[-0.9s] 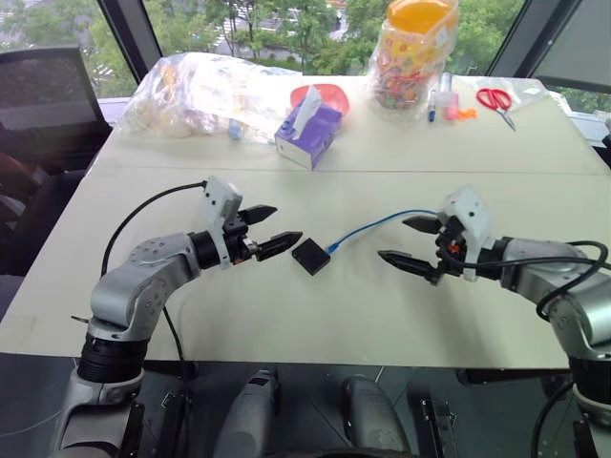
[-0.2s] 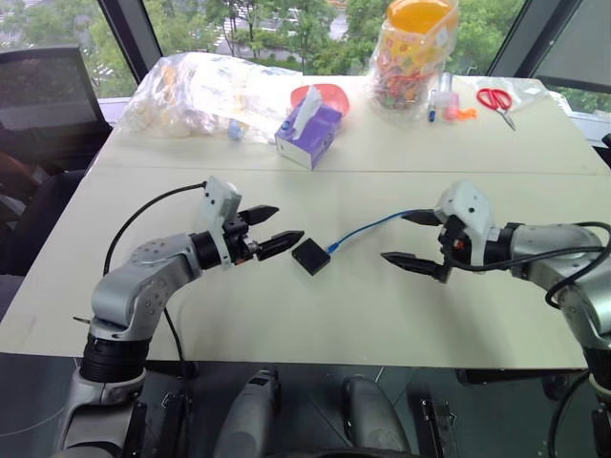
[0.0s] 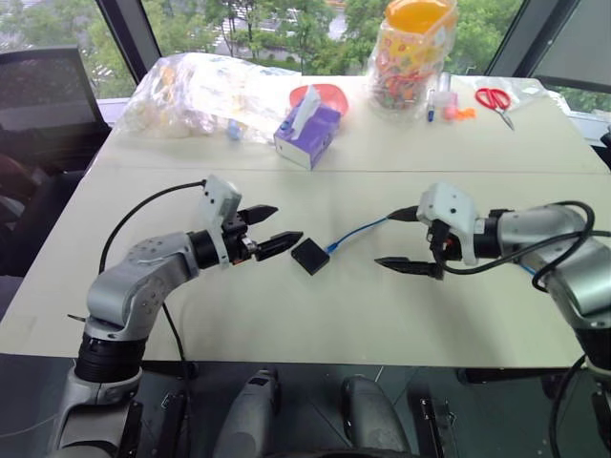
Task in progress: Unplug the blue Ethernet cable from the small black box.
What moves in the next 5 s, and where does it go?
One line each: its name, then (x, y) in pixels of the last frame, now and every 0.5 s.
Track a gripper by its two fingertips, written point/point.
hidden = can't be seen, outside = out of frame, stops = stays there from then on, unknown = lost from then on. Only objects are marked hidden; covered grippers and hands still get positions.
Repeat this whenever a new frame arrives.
small black box: (310, 257) (310, 257) (308, 255) (297, 249) (312, 181) (311, 179) (307, 190) (304, 201) (294, 219) stops
blue Ethernet cable: (439, 215) (439, 215) (438, 215) (433, 216) (444, 212) (444, 216) (441, 218) (439, 221) (433, 237) (432, 243) (430, 244)
left gripper: (278, 209)/(304, 233) (274, 211)/(300, 237) (264, 214)/(291, 240) (262, 216)/(289, 242) (274, 197)/(301, 218) (288, 195)/(310, 213) (296, 196)/(310, 211) (305, 198)/(310, 209) (298, 215)/(302, 227) stops
right gripper: (386, 217)/(373, 260) (331, 213)/(339, 254) (319, 226)/(333, 257) (316, 241)/(320, 245) (336, 183)/(337, 188) (336, 180)/(336, 188) (333, 189)/(333, 198) (330, 198)/(330, 209) (341, 198)/(334, 234) (332, 210)/(326, 239) (321, 220)/(318, 241)

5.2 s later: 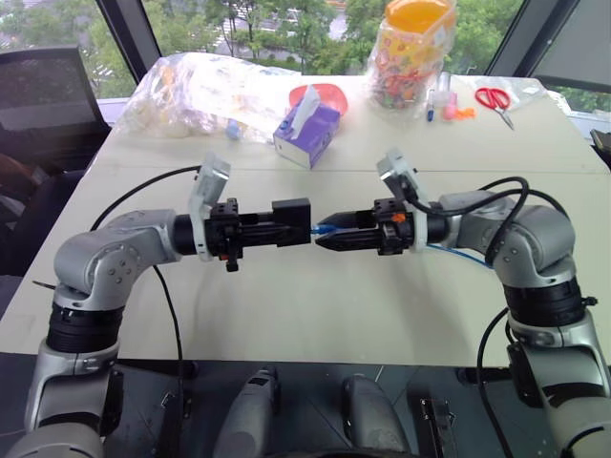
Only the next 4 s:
small black box: (292, 222) (293, 224) (293, 224) (286, 215) (287, 209) (289, 202) (293, 200) (297, 218) (296, 227)
blue Ethernet cable: (430, 245) (431, 245) (431, 248) (427, 245) (422, 244) (418, 242) stops
left gripper: (296, 219)/(300, 231) (297, 220)/(301, 233) (297, 221)/(301, 234) (290, 212)/(294, 223) (291, 206)/(296, 218) (294, 199)/(299, 211) (297, 198)/(302, 209) (292, 211)/(301, 227) (274, 206)/(296, 234)
right gripper: (317, 224)/(314, 241) (316, 225)/(314, 239) (317, 228)/(315, 237) (309, 219)/(308, 226) (329, 206)/(325, 213) (354, 190)/(348, 196) (373, 179)/(363, 186) (394, 185)/(382, 193) (399, 217)/(389, 228)

